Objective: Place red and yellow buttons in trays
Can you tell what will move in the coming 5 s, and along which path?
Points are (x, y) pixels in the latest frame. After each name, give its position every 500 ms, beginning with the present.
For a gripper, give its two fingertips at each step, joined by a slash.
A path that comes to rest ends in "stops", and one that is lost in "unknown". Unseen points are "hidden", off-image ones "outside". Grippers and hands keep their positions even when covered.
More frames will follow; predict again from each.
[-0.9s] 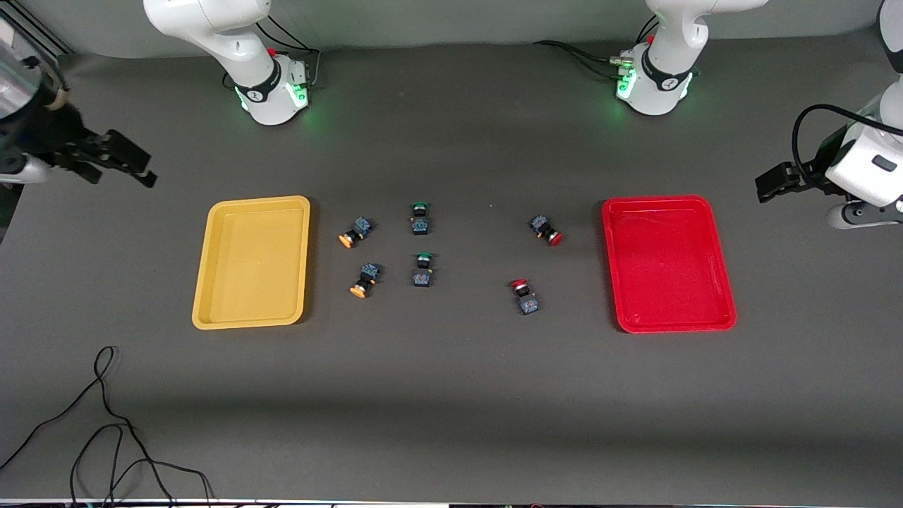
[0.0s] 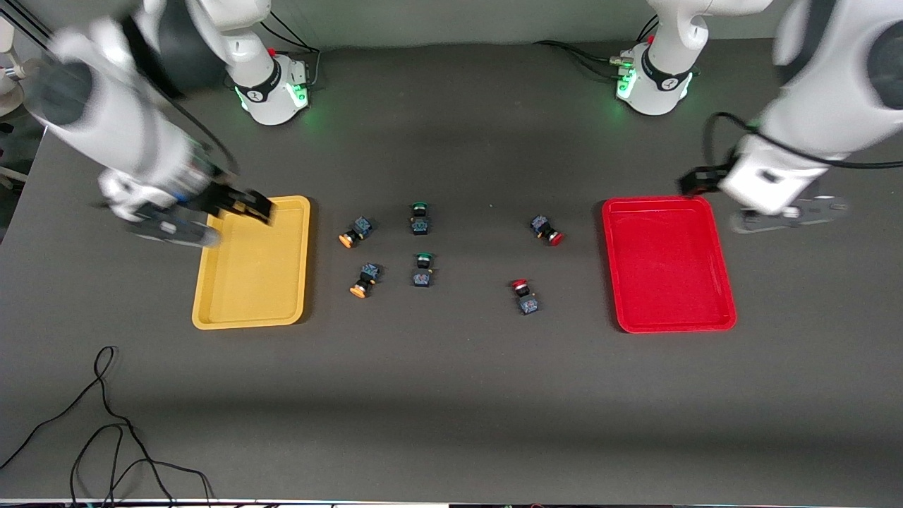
yellow push button: (356, 231) (356, 231) (356, 231) (356, 231) (319, 230) (268, 233) (257, 240) (257, 243) hidden (257, 243) (257, 243)
red push button: (546, 230) (546, 230) hidden hidden (543, 237) (628, 206) (721, 200) (678, 234) (669, 243) stops
robot's left gripper: (689, 195)/(744, 185) (564, 209)/(607, 194) (531, 227)/(563, 211) (532, 240)/(559, 226) (537, 240)/(550, 233) (601, 219)/(617, 208) (710, 210)/(727, 202) (667, 245)/(681, 239) (668, 240)/(704, 227) (703, 173)/(754, 161) (641, 194)/(693, 182)
robot's right gripper: (223, 213)/(268, 220) (312, 235)/(346, 247) (337, 228)/(366, 245) (347, 230)/(364, 239) (328, 230)/(341, 237) (238, 237)/(252, 243) (242, 234)/(262, 243) (246, 259)/(278, 274) (342, 278)/(372, 298) (362, 276)/(388, 293) (356, 268)/(383, 285)

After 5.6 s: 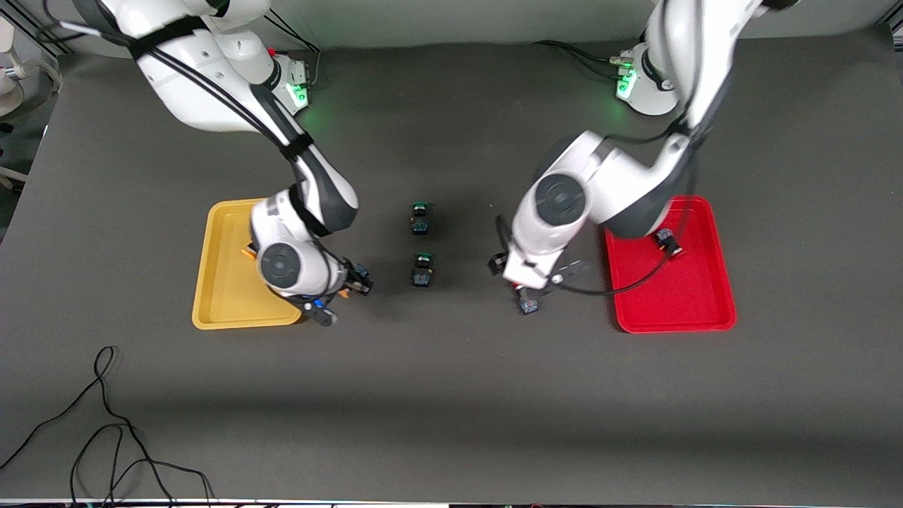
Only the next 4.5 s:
yellow push button: (353, 281) (311, 281) (268, 281) stops
red push button: (525, 296) hidden hidden hidden (609, 257) (660, 245) (664, 264) (659, 271) stops
robot's left gripper: (504, 269)/(541, 251) (511, 300)/(542, 284) (519, 306)/(533, 298) (531, 306)/(546, 298) (628, 256)/(649, 247) (648, 251)/(666, 245) (658, 270)/(674, 265) (655, 275)/(689, 264) (705, 226)/(751, 212) (728, 212)/(782, 202)
robot's right gripper: (351, 273)/(365, 282) (257, 275)/(271, 284) (253, 271)/(268, 279) (236, 274)/(266, 291) (187, 255)/(227, 264) (126, 180)/(176, 183) (122, 171)/(174, 170) (116, 175)/(166, 175) stops

